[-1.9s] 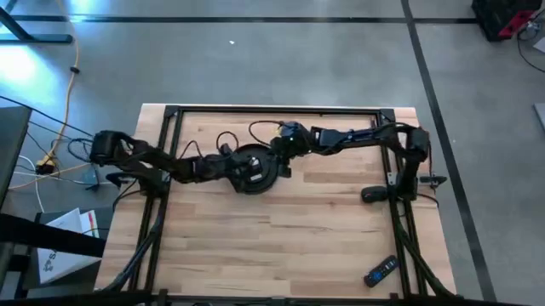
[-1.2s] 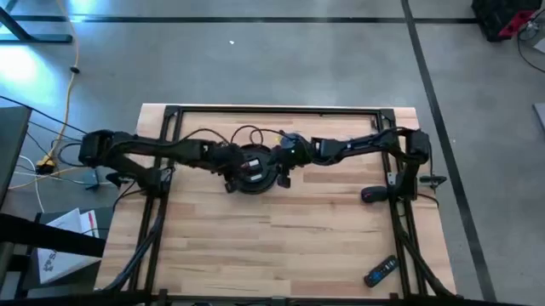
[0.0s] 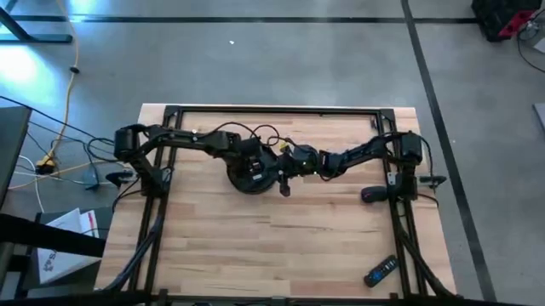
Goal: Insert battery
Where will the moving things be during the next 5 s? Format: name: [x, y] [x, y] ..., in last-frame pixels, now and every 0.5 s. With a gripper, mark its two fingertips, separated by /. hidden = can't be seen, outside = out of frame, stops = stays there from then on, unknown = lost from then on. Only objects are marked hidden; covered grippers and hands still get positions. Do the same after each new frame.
right gripper: [263, 173]/[262, 170] [260, 173]/[259, 169] [261, 169]/[260, 166] [262, 171]/[261, 167] [262, 170]/[261, 167] [261, 170]/[260, 167] [266, 168]/[265, 165] [270, 167]/[269, 164] stops

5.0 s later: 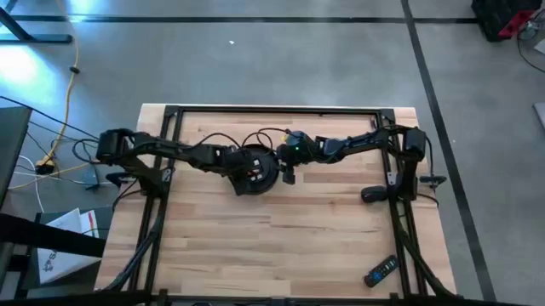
left gripper: [254, 173]/[255, 169] [255, 173]/[256, 169] [257, 172]/[257, 169] [255, 171]/[256, 168] [251, 171]/[252, 168] [247, 172]/[247, 169] [243, 173]/[242, 170] [238, 174]/[237, 170] [233, 175]/[232, 171] stops
right gripper: [273, 167]/[272, 163] [272, 167]/[271, 164] [267, 169]/[266, 166] [263, 171]/[262, 167] [260, 171]/[259, 168] [257, 171]/[256, 168] [253, 172]/[252, 168] [257, 170]/[257, 166] [262, 168]/[261, 164] [267, 166]/[266, 162] [268, 176]/[268, 172]

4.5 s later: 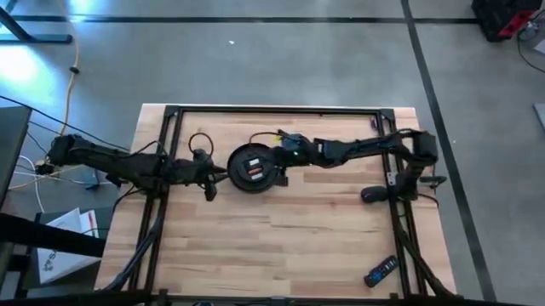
round black wall clock: [253, 168] [253, 168] [254, 168] [249, 169] [240, 170] [241, 170] [242, 170] [242, 170] [245, 171] [248, 172] [235, 168]
small battery: [255, 171] [255, 171] [255, 171] [250, 172] [242, 173] [242, 173] [242, 173] [242, 173] [244, 174] hidden [227, 168]
left gripper: [228, 176]/[227, 171] [230, 177]/[228, 172] [232, 178]/[229, 173] [228, 179]/[227, 173] [218, 171]/[216, 164] [219, 180]/[217, 173] [228, 185]/[225, 174] [235, 189]/[232, 175] [241, 189]/[238, 176] [244, 187]/[241, 179] [240, 182]/[237, 177]
right gripper: [267, 166]/[266, 162] [268, 176]/[268, 172] [268, 188]/[268, 178] [250, 189]/[249, 176] [240, 184]/[239, 174] [239, 177]/[240, 169] [241, 180]/[240, 173] [244, 183]/[242, 176] [246, 185]/[244, 177] [247, 186]/[246, 177] [249, 183]/[249, 171]

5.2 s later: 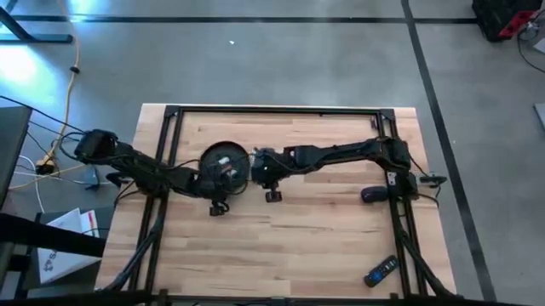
round black wall clock: [225, 166] [220, 171] [228, 177] [232, 181] [233, 187] [235, 191] [236, 187] [236, 181] [235, 177] [233, 174] [231, 173]
small battery: [227, 168] [223, 170] [231, 175] [234, 179] hidden hidden hidden hidden hidden hidden hidden
left gripper: [237, 179]/[234, 175] [233, 182]/[230, 178] [235, 186]/[232, 181] [236, 188]/[233, 183] [235, 190]/[232, 186] [234, 191]/[232, 187] [231, 188]/[228, 180] [228, 184]/[224, 172] [223, 186]/[220, 172] [217, 195]/[217, 184] [212, 203]/[214, 194]
right gripper: [250, 180]/[250, 167] [259, 189]/[259, 176] [259, 191]/[260, 179] [253, 193]/[256, 178] [251, 196]/[253, 180] [251, 198]/[253, 184] [249, 196]/[251, 183] [246, 191]/[248, 182] [244, 186]/[246, 179] [242, 179]/[246, 175] [240, 174]/[245, 172]

